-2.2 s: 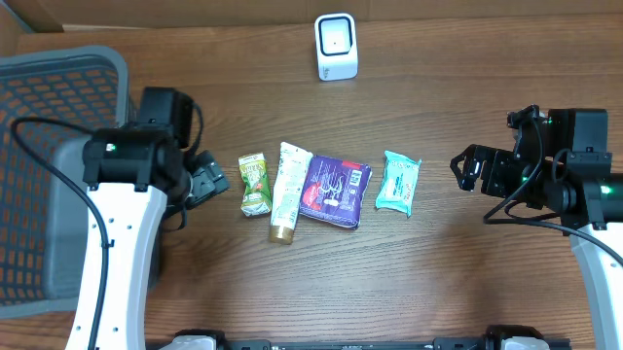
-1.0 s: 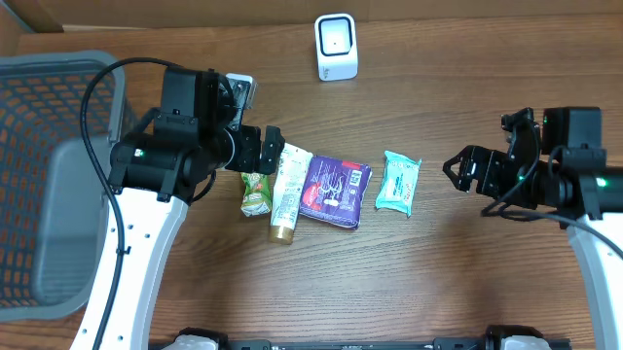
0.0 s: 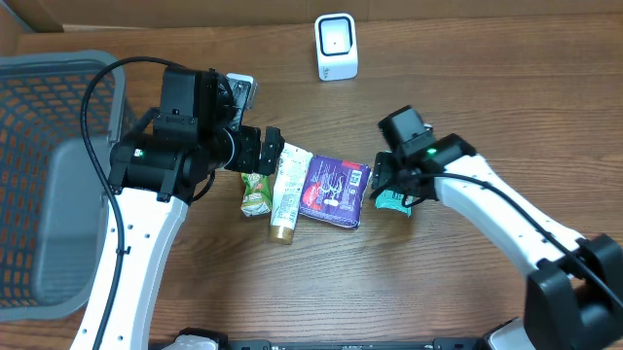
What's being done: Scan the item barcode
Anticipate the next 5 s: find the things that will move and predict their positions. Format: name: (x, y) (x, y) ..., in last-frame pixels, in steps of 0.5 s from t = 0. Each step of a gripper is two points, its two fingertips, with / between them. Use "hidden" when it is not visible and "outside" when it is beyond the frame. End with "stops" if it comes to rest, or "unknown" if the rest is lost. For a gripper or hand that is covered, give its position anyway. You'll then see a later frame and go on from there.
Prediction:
teal wipes packet: (398, 183) (398, 183) (398, 183) (400, 185) (379, 192) (383, 212) (384, 212) (388, 208) (392, 204) stops
robot's right gripper: (383, 178)/(416, 184) (374, 190)/(405, 190) (379, 194)/(408, 191) (398, 196)/(403, 195) (383, 183)/(383, 183) (404, 186)/(405, 186) (358, 222)/(372, 222) (380, 232)/(394, 232) (411, 207)/(427, 209) (374, 213)/(395, 207) (382, 220)/(404, 211)

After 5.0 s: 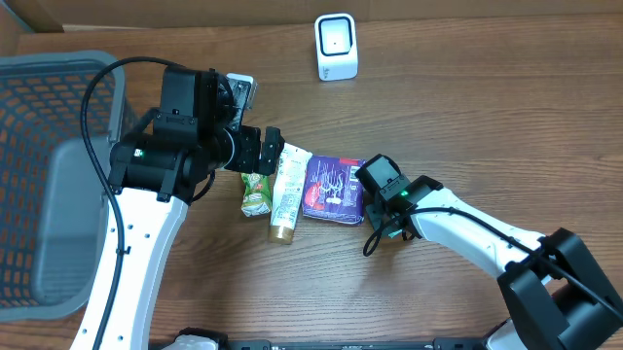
teal wipes packet: (391, 204) (391, 198) (387, 180) (405, 186) (413, 186) (419, 185) (425, 183) (450, 177) (450, 177) (449, 173) (451, 165)
robot's right gripper: (382, 220)/(404, 211) (394, 211)/(399, 209) (387, 186)/(390, 186) (402, 191)/(403, 193) (420, 193)/(430, 199) (451, 177)/(452, 178) (421, 189)/(421, 189) (454, 178)/(454, 178) (450, 181)/(451, 182) (456, 203)/(459, 204) (479, 170)/(492, 180)

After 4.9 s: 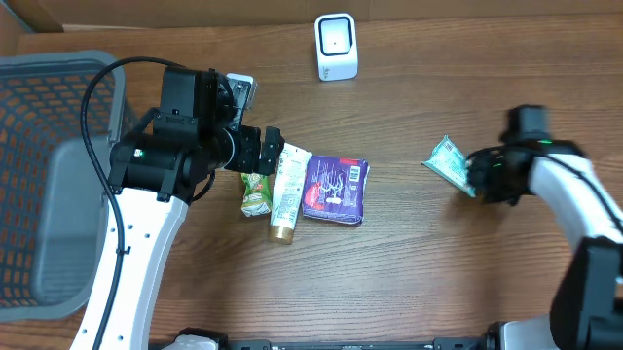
teal wipes packet: (452, 166) (449, 162) (446, 158) (444, 129) (450, 19) (408, 57) (386, 49) (363, 15) (344, 19) (347, 19) (350, 14)
robot's right gripper: (469, 182)/(479, 188) (460, 174)/(483, 192) (463, 170)/(464, 171) (464, 141)/(464, 141) (475, 24)/(475, 24) (393, 87)/(393, 87) (421, 34)/(421, 34) (369, 10)/(369, 10) (345, 24)/(345, 24) (348, 20)/(348, 20) (357, 15)/(357, 15)

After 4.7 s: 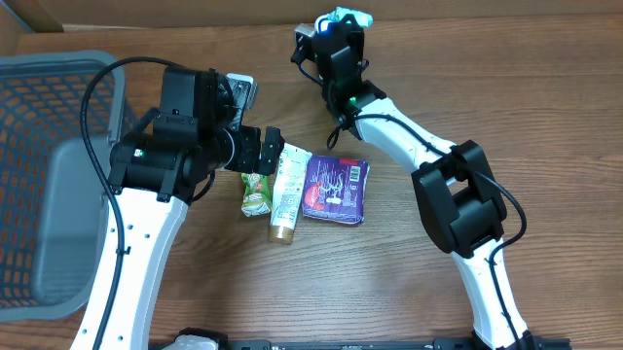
teal wipes packet: (348, 18) (351, 13) hidden (448, 89) (485, 165) (493, 173) (493, 173) (493, 173) (493, 173) (493, 173) hidden
purple pad pack: (335, 190) (335, 190) (335, 190) (335, 190) (335, 190) (335, 190) (335, 190) (335, 190) (358, 182) (387, 172) (398, 168)
robot's right gripper: (354, 19)/(354, 19) (357, 12)/(357, 12) (375, 18)/(375, 18) (467, 89)/(467, 89) (504, 169)/(504, 169) (492, 154)/(516, 176) (350, 171)/(364, 174) (306, 199)/(323, 204) (344, 209)/(370, 215) (421, 152)/(450, 164) (401, 181)/(432, 205)

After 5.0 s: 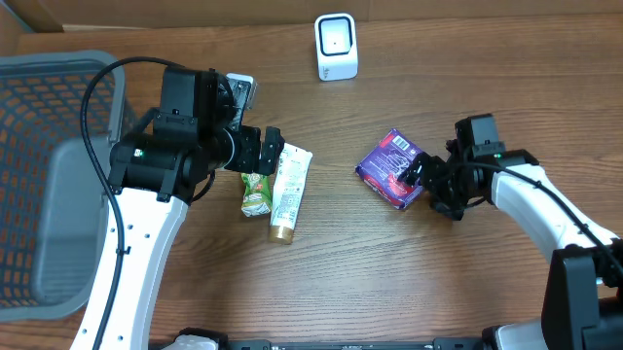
purple pad pack: (398, 168) (396, 167) (389, 160) (389, 161) (389, 157) (395, 133) (400, 108) (411, 77) (390, 52) (368, 26) (363, 12)
robot's right gripper: (401, 181)/(432, 205) (396, 172)/(427, 181) (405, 165)/(436, 171) (403, 164)/(421, 176) (410, 176)/(411, 177) (419, 159)/(420, 159) (423, 111)/(424, 111) (438, 74)/(440, 74) (412, 12)/(413, 12) (376, 23)/(377, 22) (366, 11)/(366, 10)

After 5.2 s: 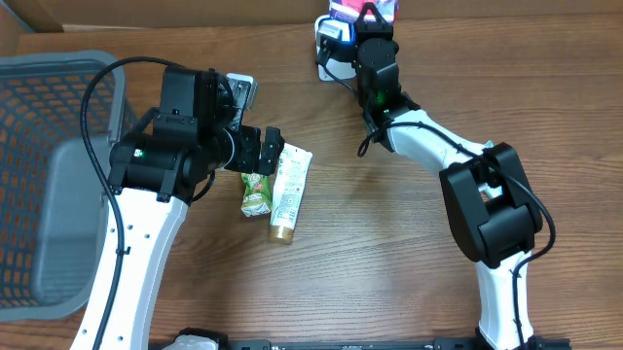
purple pad pack: (363, 8) (361, 9) (355, 3) (360, 8) (440, 99) (478, 144) (515, 188) (524, 196) stops
white tube with gold cap: (289, 193) (289, 193) (289, 193) (289, 193) (289, 193) (289, 193) (289, 193) (289, 193) (289, 193) (289, 193) (329, 193)
robot's right gripper: (371, 8)/(371, 7) (373, 11)/(374, 10) outside (374, 3)/(375, 2) (462, 115)/(464, 115) (520, 163)/(521, 163) (508, 169)/(540, 206) (379, 133)/(405, 143) (286, 188)/(318, 197) (284, 186)/(305, 192) (312, 191)/(313, 192)

